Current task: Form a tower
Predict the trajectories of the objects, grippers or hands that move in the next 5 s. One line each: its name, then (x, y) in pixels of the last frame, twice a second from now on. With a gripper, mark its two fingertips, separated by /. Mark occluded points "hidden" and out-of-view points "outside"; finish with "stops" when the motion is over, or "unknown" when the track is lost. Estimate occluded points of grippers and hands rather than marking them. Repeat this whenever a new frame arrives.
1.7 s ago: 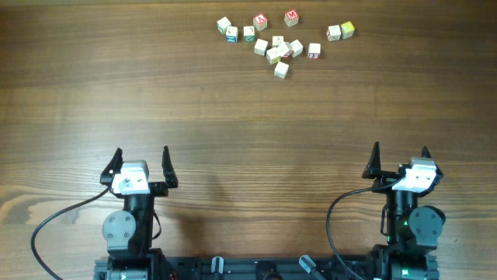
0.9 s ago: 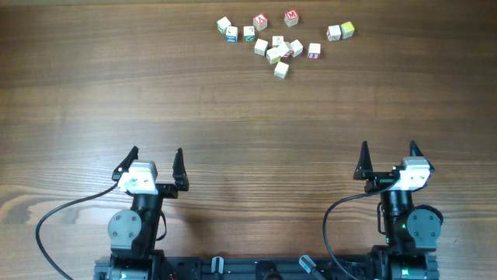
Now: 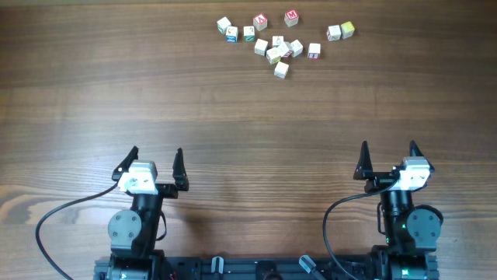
white letter block: (261, 47) (261, 47) (261, 47) (261, 47) (261, 47) (261, 47) (261, 47) (261, 47) (261, 47) (261, 47) (255, 59)
robot's left gripper: (137, 148)/(179, 150) (137, 148)/(179, 150) (148, 141)/(190, 151) (168, 129)/(207, 147) (184, 125)/(216, 138) (187, 64)/(219, 65) (217, 26)/(255, 29) (234, 30)/(264, 32) (247, 44)/(272, 48) (249, 43)/(274, 47) (260, 43)/(266, 44)

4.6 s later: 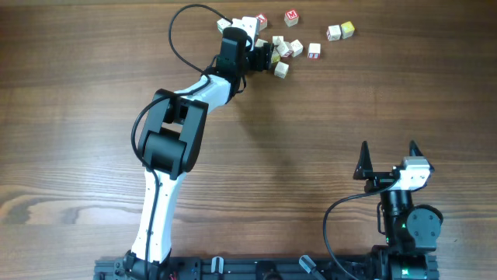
white letter block: (261, 47) (254, 62) (247, 77) (241, 89) hidden hidden hidden hidden hidden hidden hidden
robot's left gripper: (251, 42)/(273, 46) (259, 43)/(266, 44) (249, 49)/(256, 50) (246, 87)/(254, 86) (250, 104)/(257, 102) (250, 102)/(257, 102) (246, 108)/(258, 107) (248, 108)/(256, 108) (244, 106)/(252, 106) (245, 107)/(252, 108) (246, 110)/(255, 110)

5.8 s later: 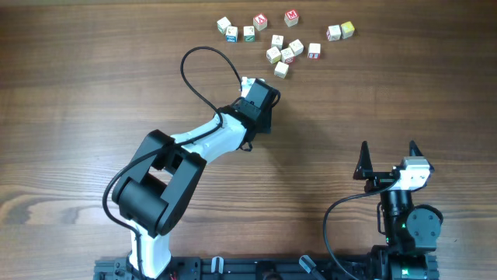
robot's left gripper: (249, 114)/(262, 115) (247, 113)/(259, 114) (244, 111)/(257, 111) (245, 109)/(258, 109) (242, 108)/(257, 108) (197, 87)/(238, 82) (118, 158)/(165, 144) (114, 164)/(162, 150) stops
robot's right gripper: (365, 142)/(409, 141) (365, 142)/(409, 141) (365, 142)/(409, 141) (365, 142)/(409, 141) (365, 142)/(409, 141) (365, 142)/(409, 141) (365, 142)/(410, 141) (357, 142)/(360, 146) (347, 132)/(369, 139) (374, 84)/(415, 98) (329, 47)/(366, 54)

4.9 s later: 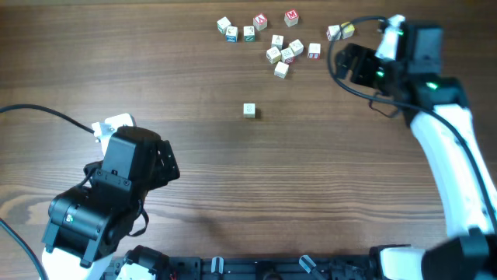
white block with red side: (315, 51) hidden hidden hidden hidden hidden hidden (286, 103) (284, 106) (283, 108) hidden
robot's right gripper: (334, 55)/(371, 64) (315, 38)/(349, 43) (298, 38)/(329, 42) (315, 43)/(335, 47) (318, 59)/(328, 60) (296, 68)/(306, 67) (283, 91)/(292, 92) (279, 101)/(290, 102) (267, 93)/(295, 96) (273, 103)/(299, 105) (277, 106)/(286, 106)

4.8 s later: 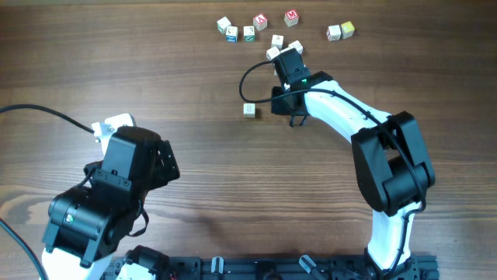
robot's right gripper: (281, 105)/(290, 105) (263, 106)/(272, 106) (259, 103)/(272, 103) (261, 97)/(275, 97) (268, 81)/(283, 80) (288, 63)/(316, 65) (291, 16)/(329, 22) (284, 19)/(313, 32) (293, 44)/(307, 53) (300, 59)/(317, 65) (303, 58)/(314, 59)

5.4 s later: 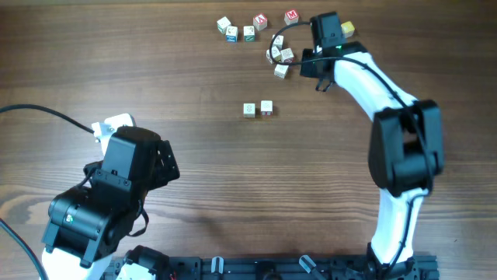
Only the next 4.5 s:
robot's right gripper: (311, 65)/(320, 65) (303, 87)/(312, 88) (281, 99)/(290, 99) (277, 105)/(289, 106) (272, 101)/(305, 106) (278, 91)/(311, 96) (303, 89)/(319, 95) (308, 91)/(310, 92) (299, 89)/(299, 89) (293, 91)/(293, 91)

